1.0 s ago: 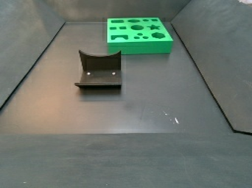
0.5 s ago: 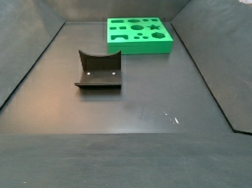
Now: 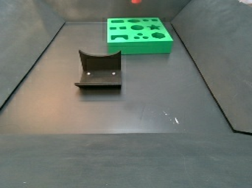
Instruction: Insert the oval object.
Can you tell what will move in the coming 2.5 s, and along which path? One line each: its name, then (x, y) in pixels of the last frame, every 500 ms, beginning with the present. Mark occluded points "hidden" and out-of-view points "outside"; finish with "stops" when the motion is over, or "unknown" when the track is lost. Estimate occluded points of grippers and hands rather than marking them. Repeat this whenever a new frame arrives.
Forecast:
red oval peg: (136, 1) (137, 6) (139, 9) (138, 11) (135, 11) (134, 11)

